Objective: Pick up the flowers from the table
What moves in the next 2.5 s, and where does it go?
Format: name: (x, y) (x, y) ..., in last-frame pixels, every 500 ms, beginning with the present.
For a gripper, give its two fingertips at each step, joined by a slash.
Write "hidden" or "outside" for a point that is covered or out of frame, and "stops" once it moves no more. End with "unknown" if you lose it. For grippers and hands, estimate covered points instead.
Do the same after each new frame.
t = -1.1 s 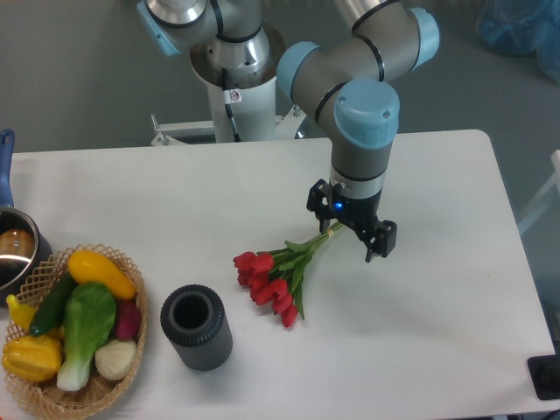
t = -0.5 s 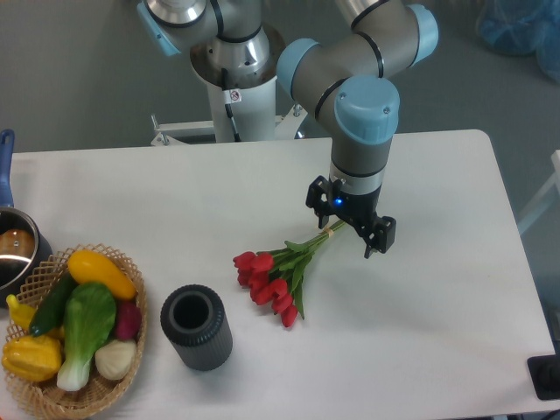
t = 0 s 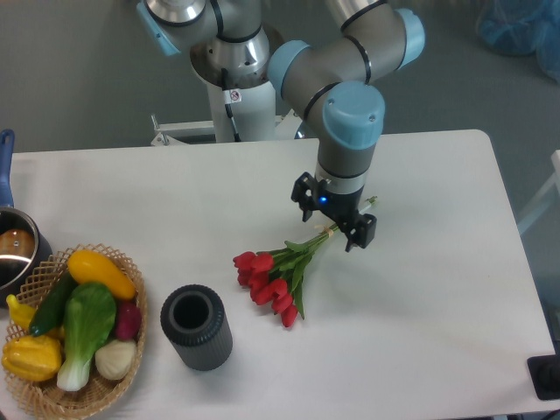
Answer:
gripper: (348, 246)/(308, 218) (314, 256)/(279, 225) (296, 265)/(262, 235) (298, 271)/(263, 245) (285, 257)/(284, 256) (298, 253)/(298, 253)

